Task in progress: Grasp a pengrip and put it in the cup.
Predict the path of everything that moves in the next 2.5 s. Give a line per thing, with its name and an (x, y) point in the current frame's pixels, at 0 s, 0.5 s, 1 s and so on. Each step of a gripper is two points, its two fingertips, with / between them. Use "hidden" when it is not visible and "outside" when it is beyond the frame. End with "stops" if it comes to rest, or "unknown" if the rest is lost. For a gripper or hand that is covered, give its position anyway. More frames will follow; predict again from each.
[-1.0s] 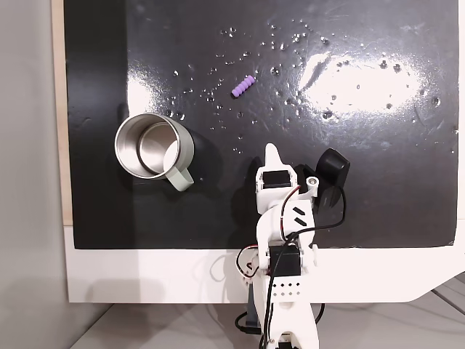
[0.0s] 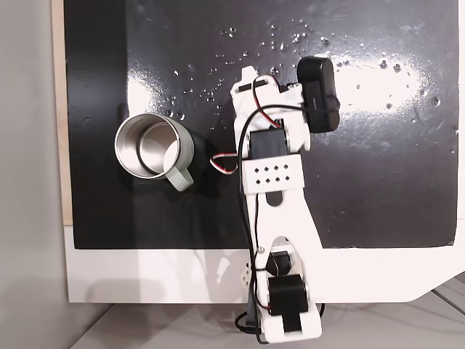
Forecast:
gripper: (255, 95)/(251, 76) (254, 92)/(248, 71) (248, 94)/(243, 80) (248, 96)/(248, 96) (211, 89)/(211, 89) (151, 136)/(150, 136)

